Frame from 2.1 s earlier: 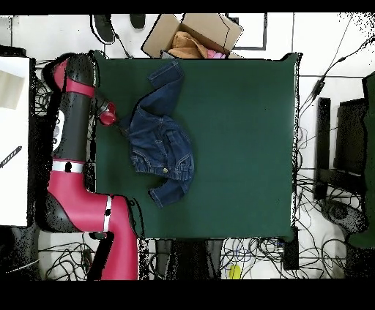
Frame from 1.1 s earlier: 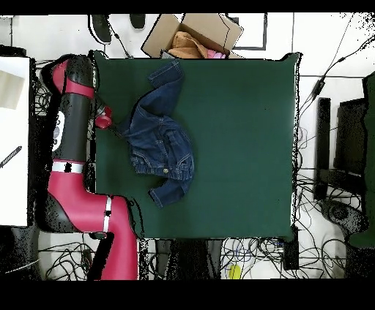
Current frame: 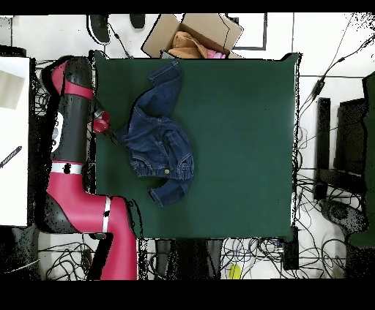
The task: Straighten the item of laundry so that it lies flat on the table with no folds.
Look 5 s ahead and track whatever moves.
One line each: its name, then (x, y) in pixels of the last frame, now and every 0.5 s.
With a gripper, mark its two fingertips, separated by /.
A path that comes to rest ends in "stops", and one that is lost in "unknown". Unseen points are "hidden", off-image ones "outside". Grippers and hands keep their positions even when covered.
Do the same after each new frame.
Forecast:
gripper: (119, 140)/(118, 144) (116, 139)/(116, 143) (111, 136)/(111, 141) (107, 133)/(107, 138) (104, 130)/(104, 135) (100, 126)/(101, 132) (98, 122)/(99, 128) (103, 117)/(104, 123) (108, 108)/(111, 115) (113, 103)/(117, 110) (125, 103)/(130, 108)

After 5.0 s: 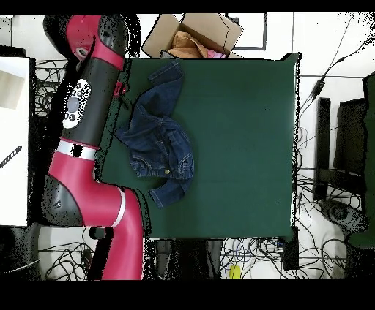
gripper: (124, 102)/(129, 108) (132, 106)/(138, 111) (140, 114)/(148, 118) (157, 115)/(166, 118) (173, 116)/(182, 120) (183, 117)/(193, 120) (192, 123)/(203, 126) (196, 144)/(207, 148) (183, 159)/(195, 163) (174, 169)/(185, 173) (175, 174)/(186, 177)

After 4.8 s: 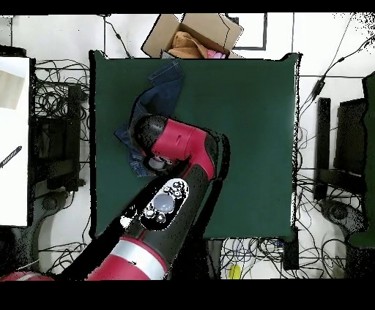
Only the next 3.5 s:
gripper: (174, 172)/(185, 175) (177, 181)/(187, 184) (174, 189)/(184, 192) (170, 196)/(181, 198) (167, 198)/(177, 201) (165, 196)/(175, 199) (162, 191)/(172, 194) (161, 187)/(170, 189)

